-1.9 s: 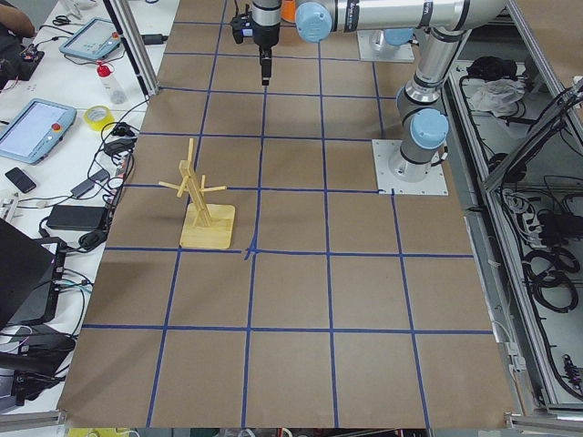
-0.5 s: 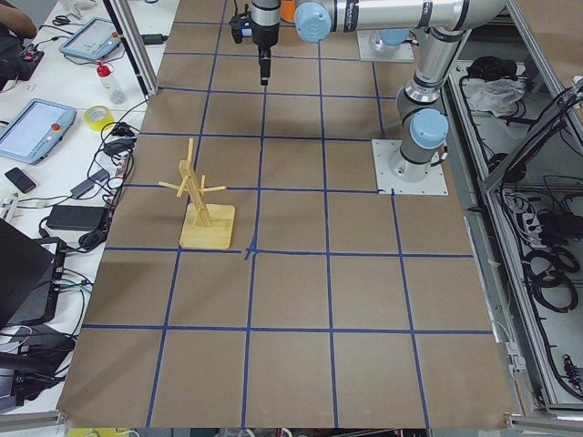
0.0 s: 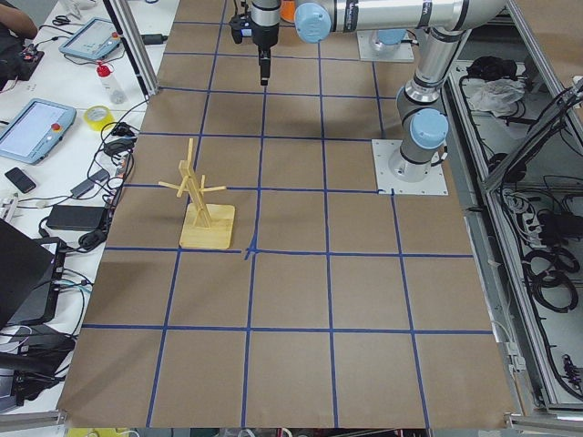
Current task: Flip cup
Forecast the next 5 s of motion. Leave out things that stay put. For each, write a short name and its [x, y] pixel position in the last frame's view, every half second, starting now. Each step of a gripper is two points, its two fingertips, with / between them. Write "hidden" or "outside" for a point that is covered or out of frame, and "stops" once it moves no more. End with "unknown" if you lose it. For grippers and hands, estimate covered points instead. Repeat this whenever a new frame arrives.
robot's right gripper: [244, 10]/outside [247, 23]/[248, 12] [249, 31]/[250, 20] [248, 35]/[249, 24] [248, 39]/[248, 29] [246, 32]/[246, 23] [245, 43]/[240, 33] [257, 83]/[245, 74] [264, 102]/[248, 95] [268, 104]/[251, 99] [269, 104]/[250, 98]

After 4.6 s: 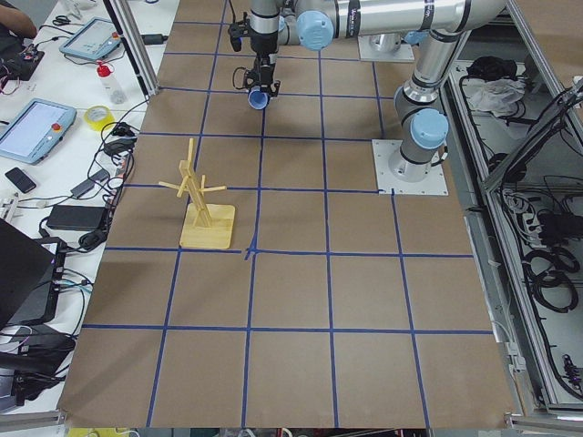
light blue cup: [259, 97] [258, 98] [257, 98] [257, 98] [257, 98] [257, 98] [257, 98] [255, 98] [250, 98] [238, 99] [224, 101]
robot's left gripper: [263, 93]/[261, 74] [264, 93]/[261, 75] [266, 94]/[264, 76] [257, 98]/[255, 79] [244, 99]/[241, 77] [244, 102]/[241, 81] [247, 105]/[244, 84] [250, 103]/[247, 87] [248, 95]/[247, 91] [236, 94]/[235, 92] [225, 86]/[225, 85]
robot's right gripper: [268, 105]/[251, 100] [268, 102]/[248, 96] [262, 76]/[243, 67] [269, 28]/[251, 19] [274, 3]/outside outside outside outside stops

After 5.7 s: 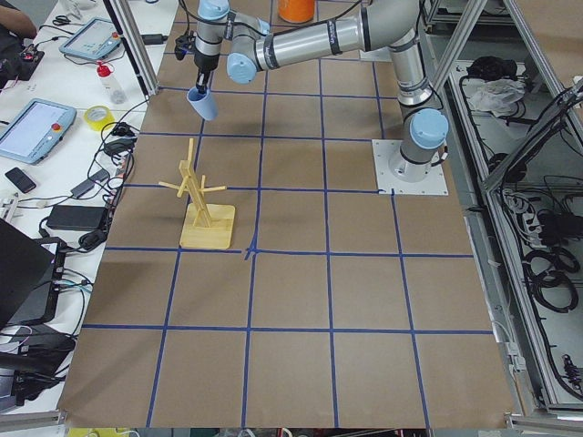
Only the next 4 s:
light blue cup: [202, 104] [205, 116] [208, 129] [210, 141] [214, 143] [218, 143] stops
robot's left gripper: [201, 95]/[202, 93] [203, 120]/[204, 118] [208, 129]/[209, 127] [210, 132]/[211, 130] [213, 133]/[213, 132] [213, 135]/[216, 127] [222, 123]/[227, 105] [245, 101]/[249, 84] [264, 87]/[265, 69]

